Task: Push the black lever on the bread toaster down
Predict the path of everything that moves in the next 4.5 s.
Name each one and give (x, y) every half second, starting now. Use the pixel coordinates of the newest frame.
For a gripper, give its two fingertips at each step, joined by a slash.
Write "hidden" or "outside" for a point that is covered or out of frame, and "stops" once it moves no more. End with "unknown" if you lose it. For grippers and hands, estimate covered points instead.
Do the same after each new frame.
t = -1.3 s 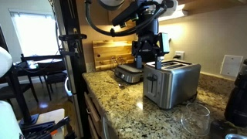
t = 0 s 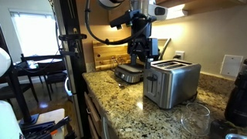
black toaster lever: (151, 78) (151, 78) (151, 78) (151, 79) (151, 85) (151, 89) stops
gripper: (147, 69)/(134, 65) (150, 71)/(137, 67) (150, 76)/(144, 73) (148, 76)/(148, 76) (149, 84)/(148, 84) (148, 90)/(148, 90) (147, 86)/(146, 85) (140, 68)/(140, 68) (139, 63)/(134, 61) unknown

